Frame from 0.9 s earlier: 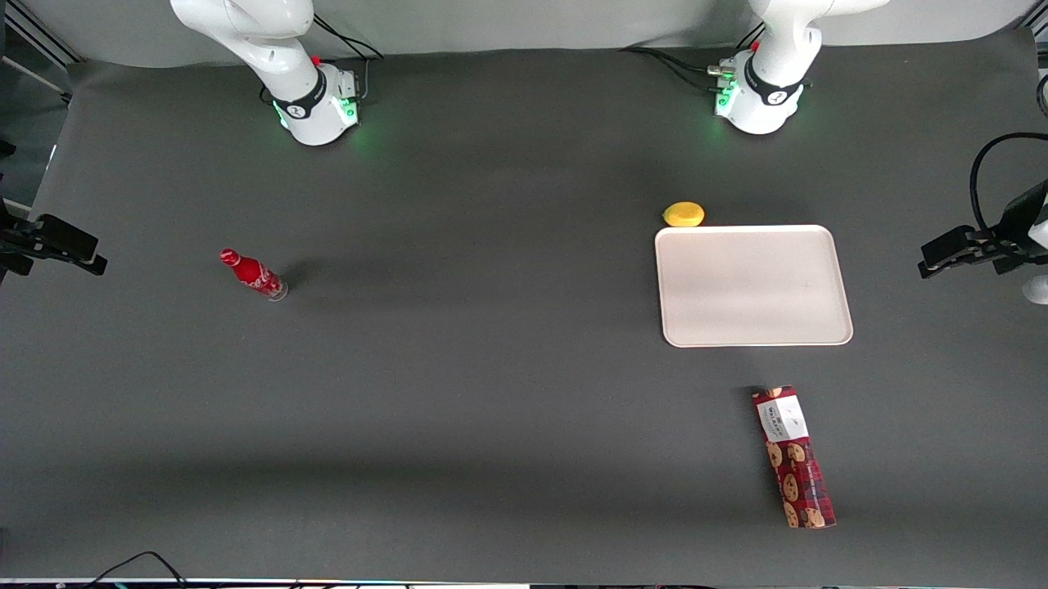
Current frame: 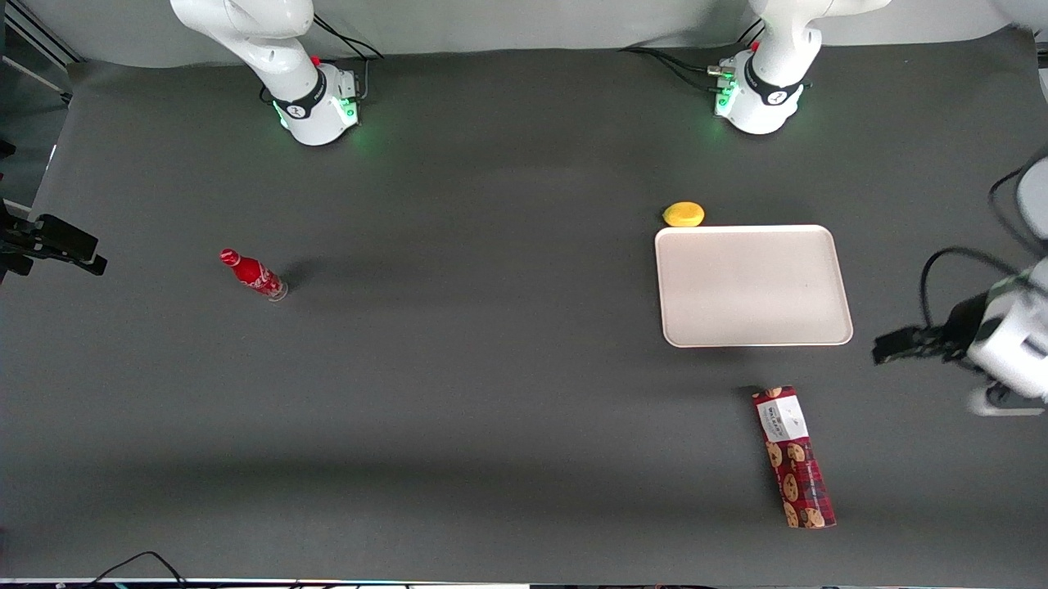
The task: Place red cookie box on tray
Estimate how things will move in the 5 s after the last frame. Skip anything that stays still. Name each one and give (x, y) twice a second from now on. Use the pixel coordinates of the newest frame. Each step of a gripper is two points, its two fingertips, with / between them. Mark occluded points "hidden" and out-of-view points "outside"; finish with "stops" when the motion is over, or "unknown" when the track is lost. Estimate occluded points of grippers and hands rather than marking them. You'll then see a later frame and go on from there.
red cookie box: (794, 456) (794, 456) (794, 456) (794, 457) (797, 459) (834, 440) (861, 368) (858, 305) (837, 288) stops
gripper: (875, 358)/(938, 356) (805, 459)/(857, 449) (786, 465)/(833, 454) (774, 457)/(815, 448) (786, 454)/(793, 452) (821, 437)/(826, 437) (854, 365)/(859, 366) (850, 301)/(854, 302) (830, 285)/(834, 286) (820, 283)/(841, 284) (846, 295)/(896, 296)

